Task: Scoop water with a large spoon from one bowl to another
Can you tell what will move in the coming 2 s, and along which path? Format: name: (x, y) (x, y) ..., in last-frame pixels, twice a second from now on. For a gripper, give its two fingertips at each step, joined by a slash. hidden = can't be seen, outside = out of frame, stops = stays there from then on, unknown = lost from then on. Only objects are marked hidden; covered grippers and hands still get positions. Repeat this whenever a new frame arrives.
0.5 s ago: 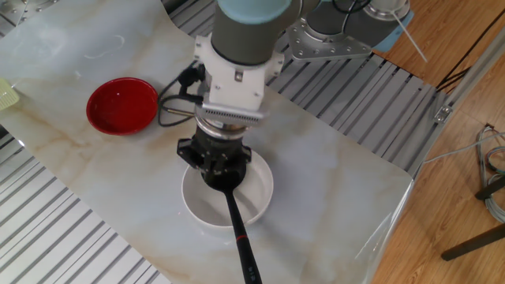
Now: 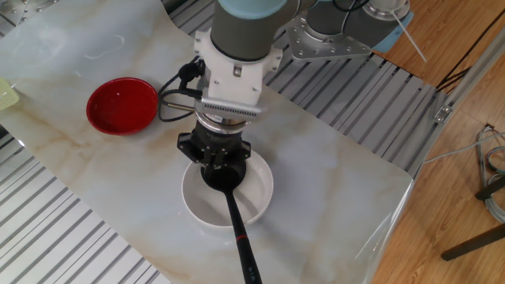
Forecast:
gripper: (208, 171)/(208, 171) (217, 161)/(217, 161) (223, 162)/(222, 162) (216, 143)/(215, 143) (194, 122)/(193, 122)

